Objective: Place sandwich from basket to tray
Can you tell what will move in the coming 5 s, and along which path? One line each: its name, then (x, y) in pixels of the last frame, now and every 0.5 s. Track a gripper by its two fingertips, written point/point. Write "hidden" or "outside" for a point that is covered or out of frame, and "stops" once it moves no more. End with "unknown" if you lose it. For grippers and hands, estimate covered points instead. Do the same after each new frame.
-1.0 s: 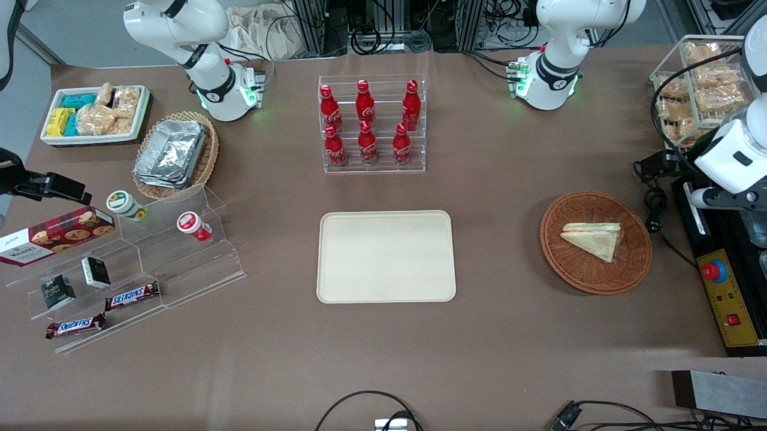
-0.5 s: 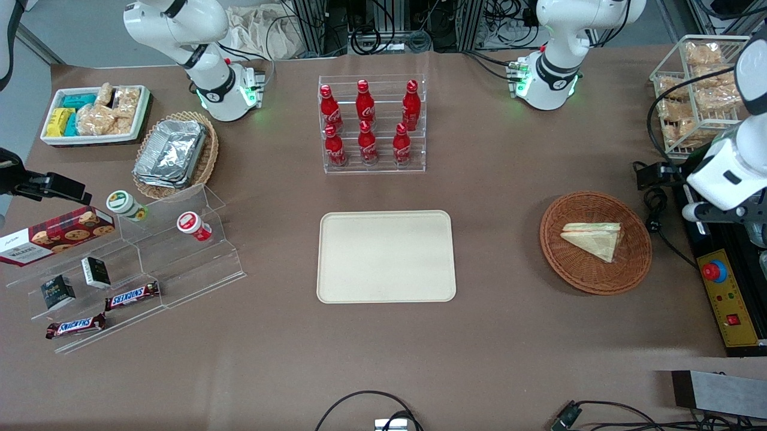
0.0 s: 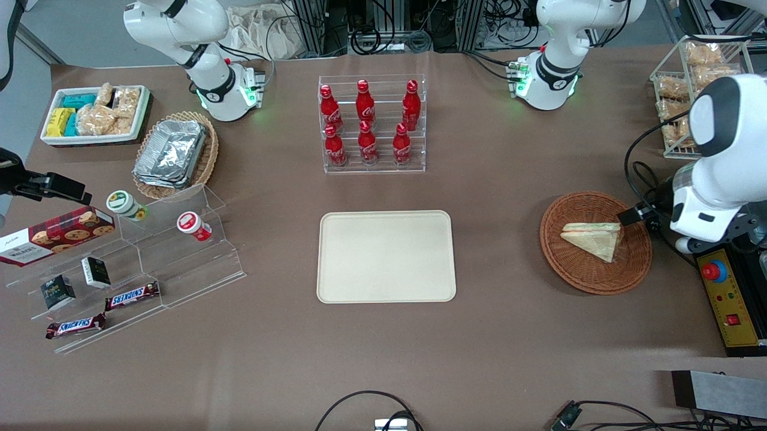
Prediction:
triangular sandwich: (596, 239) (596, 239) (596, 239) (596, 240) (593, 243) (571, 235) (527, 229) hidden hidden hidden hidden
gripper: (622, 219)/(659, 202) (612, 226)/(638, 205) (602, 239)/(620, 213) (598, 245)/(613, 219) (602, 246)/(607, 234) (585, 240)/(590, 234) (490, 227)/(498, 224) (428, 246)/(435, 244) (436, 251)/(441, 250) (427, 258)/(453, 254) (463, 252)/(501, 244)

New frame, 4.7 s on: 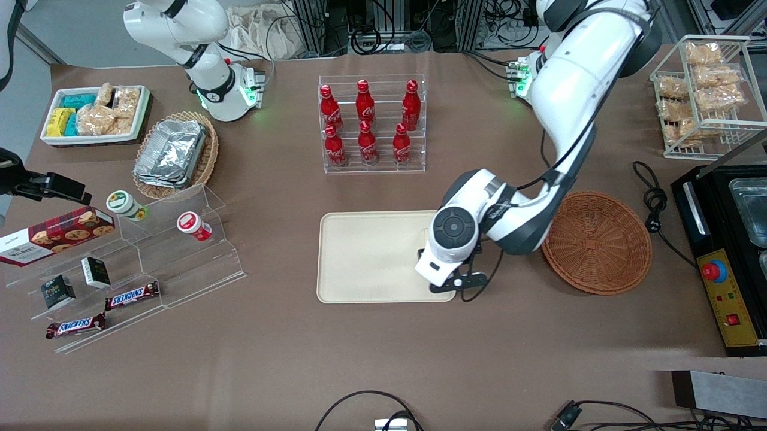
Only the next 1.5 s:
gripper: (435, 260)/(468, 253) (474, 239)/(513, 230) (526, 198)/(569, 195) (580, 190)/(625, 192)

